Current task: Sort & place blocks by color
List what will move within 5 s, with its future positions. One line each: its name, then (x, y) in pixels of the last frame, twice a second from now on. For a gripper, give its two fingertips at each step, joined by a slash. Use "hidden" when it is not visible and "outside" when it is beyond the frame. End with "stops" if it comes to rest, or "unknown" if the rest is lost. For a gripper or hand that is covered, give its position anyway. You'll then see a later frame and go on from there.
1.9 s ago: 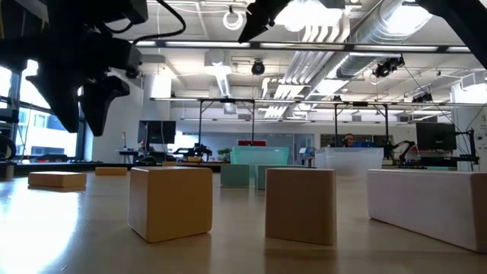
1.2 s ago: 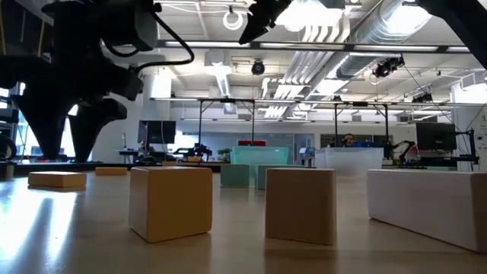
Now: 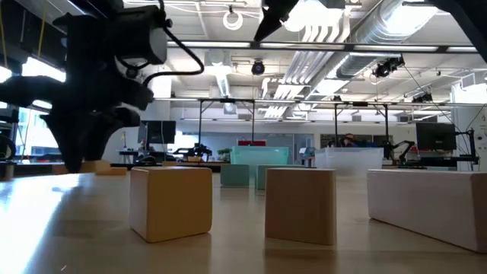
flat orange block: (81, 167) (141, 120) (179, 63) hidden hidden hidden hidden (225, 25) (249, 67) (251, 107) (252, 132)
robot's left gripper: (96, 171)/(87, 172) (158, 123)/(152, 119) (188, 78)/(181, 71) (211, 1)/outside outside outside outside (236, 32)/(223, 13) (217, 86)/(213, 81) (194, 104)/(191, 102) (180, 112)/(178, 114)
robot's right gripper: (255, 41)/(258, 42) (264, 19)/(258, 29) outside outside outside outside outside (230, 7)/(227, 9) (248, 59)/(247, 60) (245, 105)/(245, 105) (249, 129)/(249, 129)

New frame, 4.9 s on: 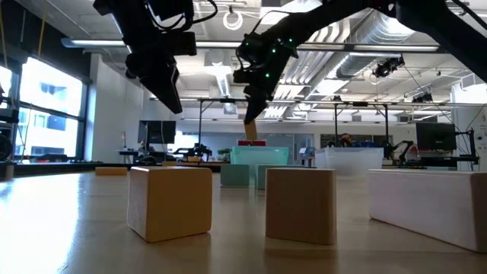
flat orange block: (250, 129) (259, 145) hidden hidden hidden hidden hidden hidden hidden hidden hidden
robot's left gripper: (181, 111)/(179, 112) (180, 111)/(178, 114) (176, 113)/(174, 116) (173, 114)/(171, 118) (171, 115)/(168, 119) (172, 115)/(169, 118) (169, 116)/(166, 119) (147, 123)/(143, 125) (132, 126)/(127, 126) stops
robot's right gripper: (246, 124)/(247, 124) (255, 142)/(256, 142) (255, 141)/(258, 139) (265, 121)/(271, 122) (298, 134)/(302, 132) (340, 128)/(342, 124) (356, 134)/(360, 133) (323, 138)/(326, 145) (265, 78)/(262, 88) (241, 38)/(240, 50) (263, 57)/(261, 69)

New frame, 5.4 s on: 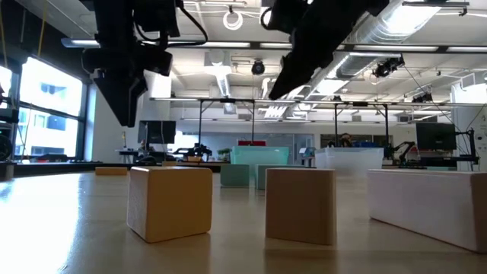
green rectangular block: (280, 177) (280, 177) (277, 162) (274, 146) (269, 118) (255, 48) (249, 37) (245, 30) (219, 48) (132, 68) hidden
robot's left gripper: (133, 126)/(128, 126) (134, 126)/(130, 126) (139, 125)/(135, 125) (142, 125)/(138, 124) (173, 115)/(164, 111) (224, 74)/(218, 66) (245, 41)/(241, 29) (243, 40)/(241, 34) (230, 56)/(226, 50) (148, 78)/(138, 71) (18, 89)/outside
robot's right gripper: (276, 91)/(271, 100) (285, 154)/(277, 155) (294, 181)/(284, 180) (294, 187)/(290, 187) (279, 122)/(275, 126) (263, 56)/(262, 62) (251, 44)/(251, 50) (249, 41)/(249, 48) (254, 35)/(255, 53) (267, 25)/(263, 47) (265, 27)/(262, 48)

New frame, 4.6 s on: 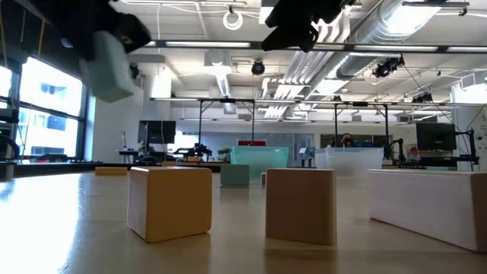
long natural wood block: (435, 209) (435, 209) (435, 209) (435, 209) (435, 209) (435, 209) (435, 209) (435, 209) (437, 208) (439, 203) (408, 135)
robot's left gripper: (122, 79)/(110, 72) outside outside outside outside outside outside outside outside outside outside
robot's right gripper: (267, 25)/(263, 47) (264, 29)/(262, 49) (278, 44)/(278, 65) (314, 12)/(311, 50) outside outside outside (368, 36)/(397, 72) (414, 180)/(439, 178) (455, 227)/(460, 219) (412, 149)/(415, 142)

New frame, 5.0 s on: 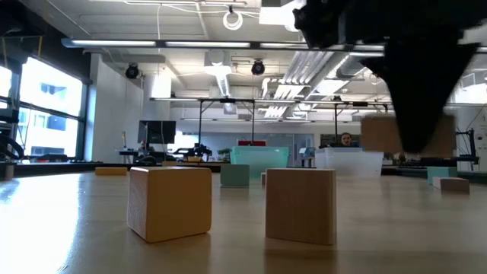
long natural wood block: (408, 135) (311, 110) (335, 103) (350, 104) (348, 123) (345, 137) hidden hidden hidden hidden hidden
robot's left gripper: outside (33, 83)/outside (46, 81)/(14, 80) (101, 82)/(86, 89) (122, 91)/(116, 102) (122, 110)/(120, 115) (121, 120)/(123, 122) (121, 122)/(124, 122) (118, 135)/(121, 135) (114, 152)/(117, 153) (109, 167)/(111, 170)
robot's right gripper: (412, 149)/(415, 142) (314, 121)/(318, 115) (325, 119)/(327, 112) (349, 107)/(355, 102) (337, 134)/(342, 132) (336, 145)/(342, 145) (337, 154)/(342, 154) (332, 149)/(342, 149) (315, 131)/(325, 133) stops

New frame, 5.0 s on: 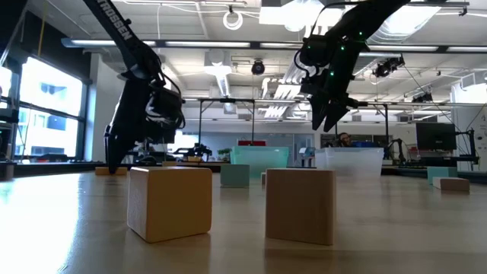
flat orange block: (111, 171) (112, 171) (126, 157) (173, 117) (224, 76) hidden hidden hidden hidden hidden hidden
robot's left gripper: (109, 167)/(111, 170) (110, 170)/(110, 171) (122, 159)/(122, 159) (171, 120)/(174, 120) (225, 72)/(228, 70) (242, 84)/(245, 82) (247, 125)/(250, 124) (244, 129)/(251, 127) (238, 115)/(246, 112) (222, 83)/(226, 76) (200, 103)/(200, 97)
robot's right gripper: (314, 131)/(324, 132) (317, 132)/(327, 134) (315, 128)/(324, 128) (314, 98)/(324, 99) (323, 96)/(334, 96) (328, 94)/(341, 94) (342, 97)/(354, 96) (356, 100)/(368, 98) (380, 96)/(393, 92) (391, 98)/(405, 91) (412, 118)/(424, 106)

